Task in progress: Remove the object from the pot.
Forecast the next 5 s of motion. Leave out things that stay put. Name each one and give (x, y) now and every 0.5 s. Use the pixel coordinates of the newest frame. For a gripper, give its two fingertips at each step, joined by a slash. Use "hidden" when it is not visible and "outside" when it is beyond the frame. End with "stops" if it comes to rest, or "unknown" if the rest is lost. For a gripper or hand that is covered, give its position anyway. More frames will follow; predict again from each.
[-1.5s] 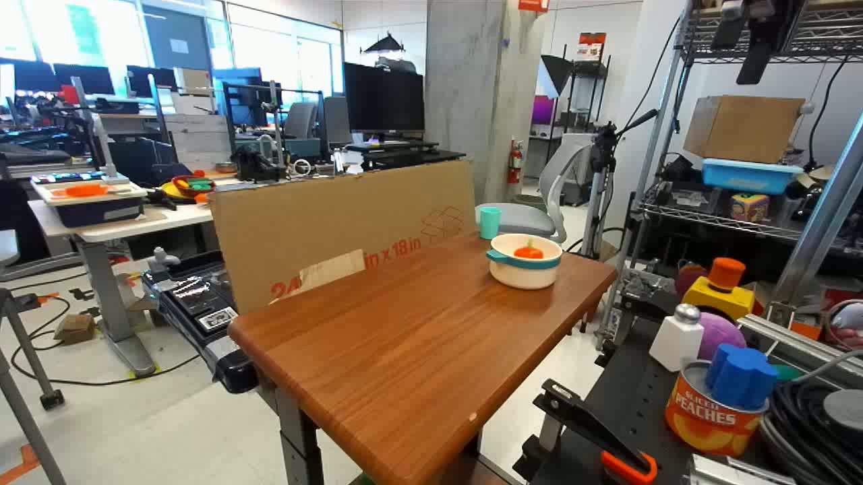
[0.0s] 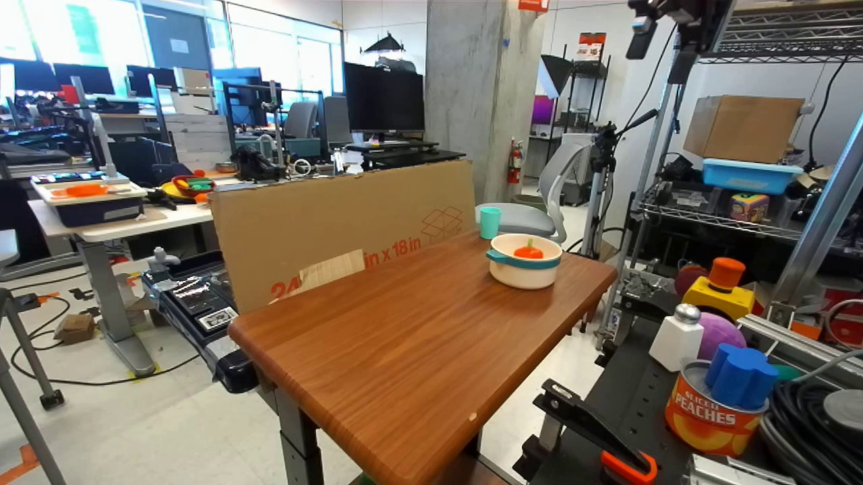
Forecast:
orange toy pepper: (529, 260) (529, 260) (529, 260) (529, 260) (529, 260) (529, 260) (529, 260) (529, 260) (529, 260) (531, 260) (522, 243)
gripper: (673, 84)/(635, 61) (600, 114)/(559, 103) (589, 152)/(550, 155) (590, 184)/(554, 196) (578, 204)/(544, 219) (561, 212)/(528, 228) (549, 219)/(517, 236) (545, 229)/(514, 247) (548, 242)/(518, 262) (541, 253)/(524, 265) (529, 234)/(512, 245)

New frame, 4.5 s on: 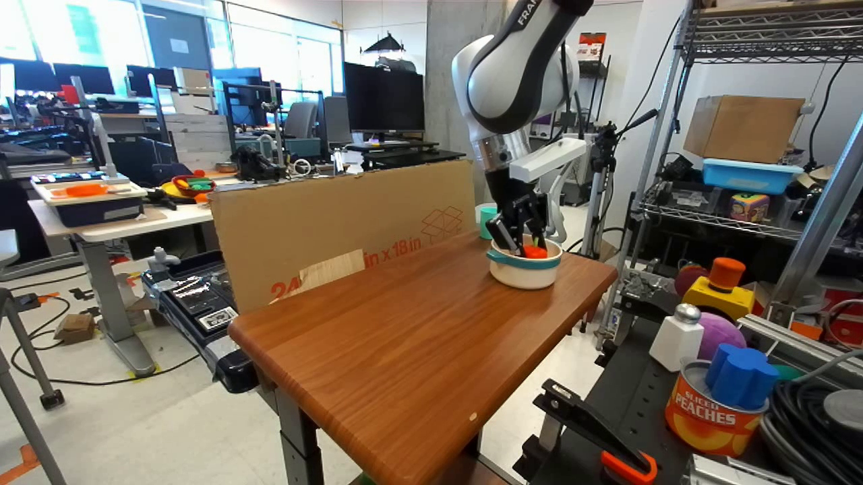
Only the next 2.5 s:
orange toy pepper: (531, 260) (522, 242) (521, 235) (529, 269) (506, 283) (498, 288)
gripper: (540, 253)/(524, 265) (528, 232)/(511, 242) (535, 224)/(517, 234) (537, 259)/(520, 273) (513, 271)/(494, 287) (507, 275)/(489, 291)

